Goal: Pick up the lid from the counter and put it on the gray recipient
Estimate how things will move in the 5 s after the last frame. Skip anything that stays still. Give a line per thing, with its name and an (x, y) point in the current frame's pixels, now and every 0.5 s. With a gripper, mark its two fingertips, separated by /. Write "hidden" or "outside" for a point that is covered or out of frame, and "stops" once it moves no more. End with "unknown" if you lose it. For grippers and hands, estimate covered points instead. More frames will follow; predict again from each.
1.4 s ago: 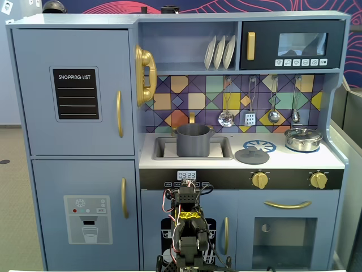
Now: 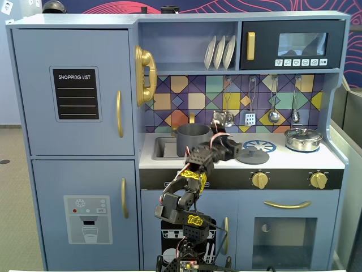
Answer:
gray round lid: (252, 156) (252, 156) (252, 156) (253, 156) (255, 155) (256, 154) (236, 143) (216, 131) (196, 120) (194, 124) (193, 128)
black robot gripper: (227, 143)/(241, 144) (235, 146)/(248, 147) (243, 149)/(256, 150) (249, 151)/(260, 151) (250, 150)/(259, 150) (252, 148)/(258, 149) (232, 137)/(238, 137) (213, 125)/(218, 126) (193, 114)/(199, 114) (191, 119)/(197, 119) (190, 122)/(196, 122)

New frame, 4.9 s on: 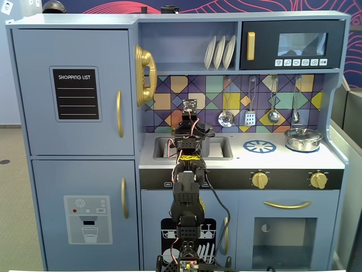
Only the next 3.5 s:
black robot gripper: (189, 122)/(195, 122) (191, 124)/(198, 124) (190, 124)/(199, 124) (190, 124)/(201, 124) (188, 127)/(198, 127) (185, 142)/(192, 142) (185, 169)/(191, 169) (186, 190)/(191, 190)

